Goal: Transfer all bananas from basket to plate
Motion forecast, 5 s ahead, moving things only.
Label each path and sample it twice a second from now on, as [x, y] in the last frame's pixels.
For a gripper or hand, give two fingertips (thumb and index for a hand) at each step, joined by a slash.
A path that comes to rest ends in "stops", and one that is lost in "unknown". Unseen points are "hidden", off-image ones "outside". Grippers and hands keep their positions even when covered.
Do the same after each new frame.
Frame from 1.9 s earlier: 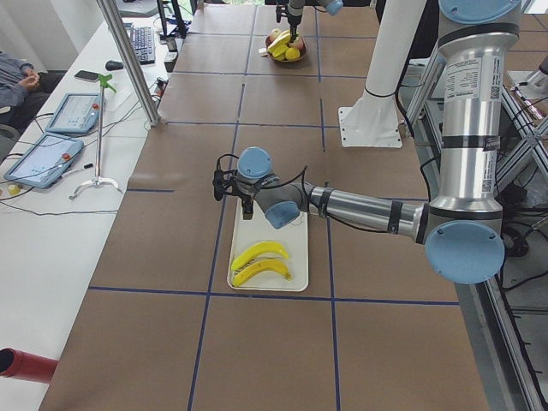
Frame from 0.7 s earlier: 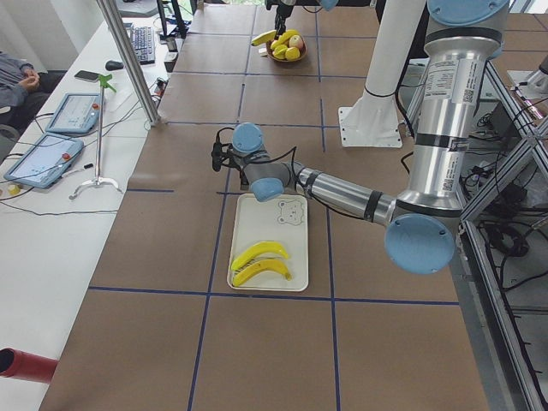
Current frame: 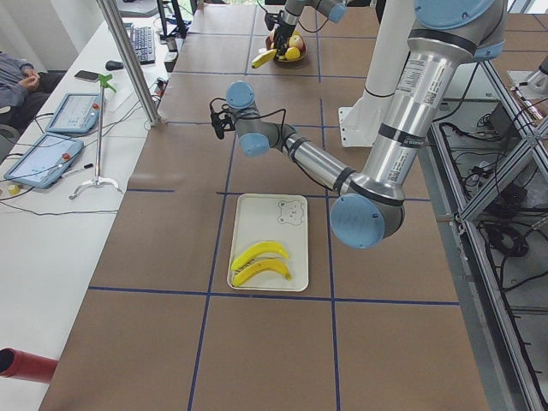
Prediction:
yellow banana: [264, 57] hidden hidden [265, 90] [265, 90] [265, 90] [265, 90] [265, 90] [265, 90] [263, 96] [261, 105]
robot's left gripper: [248, 147]/[242, 126] [250, 128]/[239, 111] [256, 109]/[243, 94] [263, 99]/[248, 87] [263, 101]/[249, 89] [264, 104]/[250, 92] [263, 104]/[251, 94] [262, 103]/[252, 95] [260, 102]/[254, 97] stops
robot's right gripper: [276, 60]/[274, 54] [279, 75]/[277, 69] [277, 90]/[276, 83] [278, 93]/[277, 86] [278, 93]/[277, 86] [278, 93]/[277, 86] [278, 93]/[277, 86] [278, 93]/[277, 86] [278, 93]/[277, 86] [279, 96]/[277, 84] [280, 95]/[278, 80]

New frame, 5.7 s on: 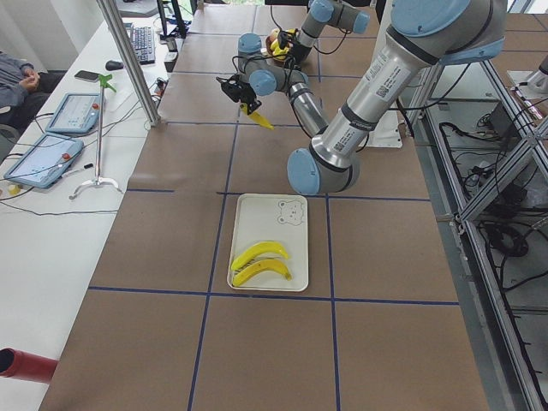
yellow banana: [258, 117] [263, 131] [269, 146] [275, 172] [278, 192] [282, 212] [281, 223] [272, 228] [267, 231] [262, 234] [257, 237]
robot's left gripper: [249, 115]/[244, 110] [248, 130]/[243, 125] [259, 142]/[256, 136] [266, 166]/[263, 160] [268, 187]/[264, 181] [270, 209]/[267, 202] [268, 222]/[265, 215] [258, 231]/[254, 224] [240, 238]/[235, 225] [233, 226]/[225, 205] [237, 202]/[232, 181]
robot's right gripper: [286, 84]/[284, 72] [283, 73]/[279, 61] [276, 59]/[272, 48] [276, 55]/[271, 43] [276, 54]/[271, 43] [276, 54]/[271, 42] [276, 53]/[271, 42] [276, 54]/[271, 42] [276, 54]/[271, 42] [278, 52]/[273, 41] [287, 43]/[281, 32]

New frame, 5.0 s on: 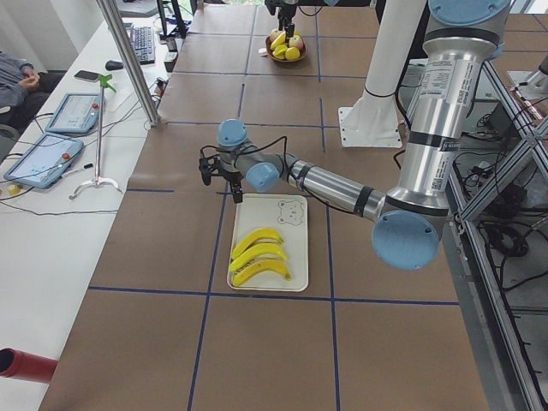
yellow banana: [279, 39] [280, 39] [281, 38] [282, 38] [282, 38] [281, 38] [280, 33] [278, 33] [273, 45] [269, 57] [269, 71]
robot's left gripper: [237, 202]/[232, 180] [239, 198]/[235, 177] [239, 197]/[235, 175] [240, 197]/[236, 175] [240, 197]/[236, 175] [241, 197]/[237, 176] [241, 198]/[237, 176] [243, 195]/[239, 174] [244, 181]/[241, 160] [247, 152]/[242, 131] [253, 125]/[247, 105]
robot's right gripper: [287, 43]/[281, 32] [291, 32]/[284, 23] [293, 34]/[285, 27] [293, 37]/[287, 30] [293, 38]/[287, 32] [291, 38]/[288, 35] [289, 36]/[286, 33] [284, 29]/[281, 26] [275, 36]/[273, 34] [274, 57]/[272, 56] [280, 76]/[278, 76]

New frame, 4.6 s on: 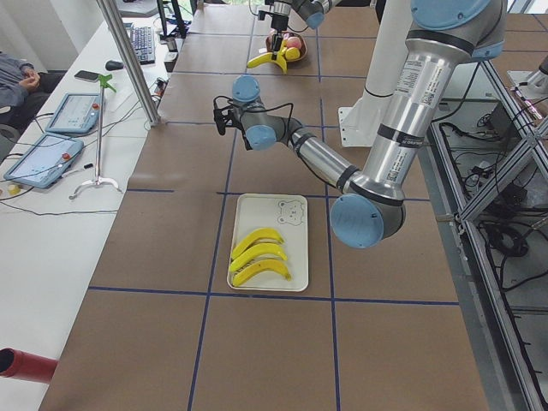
yellow banana: [268, 59] [269, 73] [270, 87] [271, 95] [272, 96] [272, 97] [272, 97] [269, 104] [262, 127] [264, 160] [265, 193]
robot's left gripper: [248, 147]/[243, 126] [254, 122]/[247, 101] [259, 107]/[251, 88] [264, 104]/[256, 86] [264, 104]/[257, 88] [263, 102]/[258, 90] [262, 100]/[259, 92] [261, 106]/[257, 98] [247, 132]/[243, 125] [242, 163]/[236, 157] [251, 204]/[245, 198]
robot's right gripper: [274, 61]/[273, 60] [281, 79]/[279, 79] [280, 92]/[279, 93] [279, 95]/[277, 95] [279, 95]/[278, 95] [280, 95]/[279, 95] [280, 95]/[279, 96] [281, 90]/[280, 91] [278, 79]/[278, 77] [279, 67]/[279, 59] [280, 56]/[278, 46]

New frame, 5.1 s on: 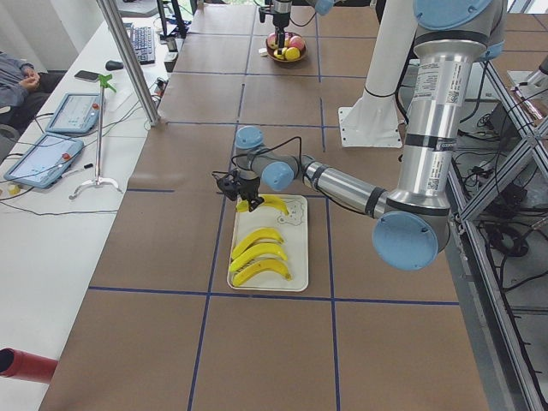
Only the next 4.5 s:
yellow banana: [265, 202] [263, 211] [260, 219] [259, 223] hidden hidden hidden hidden hidden hidden
hand on the left: [35, 77]/[39, 82] [34, 77]/[37, 82] [32, 77]/[36, 82] [26, 78]/[29, 83] [13, 81]/[17, 85] [11, 81]/[15, 86] [11, 81]/[15, 86] [11, 82]/[15, 86] [10, 83]/[15, 87] [35, 100]/[37, 105]
hand on the right: [31, 74]/[37, 79] [30, 75]/[36, 79] [29, 75]/[35, 79] [23, 76]/[29, 81] [11, 78]/[17, 83] [9, 79]/[15, 83] [9, 79]/[15, 83] [9, 79]/[15, 83] [9, 80]/[15, 85] [42, 86]/[53, 81]
robot's left gripper: [251, 211]/[245, 205] [245, 231]/[238, 224] [235, 237]/[224, 217] [229, 253]/[228, 228] [230, 282]/[239, 255] [242, 292]/[252, 263] [250, 302]/[258, 271] [251, 302]/[258, 271] [255, 303]/[262, 272] [256, 303]/[263, 272]
robot's right gripper: [280, 55]/[278, 45] [280, 54]/[278, 45] [279, 52]/[276, 43] [278, 37]/[274, 28] [281, 19]/[275, 11] [284, 9]/[277, 2] [288, 3]/outside stops

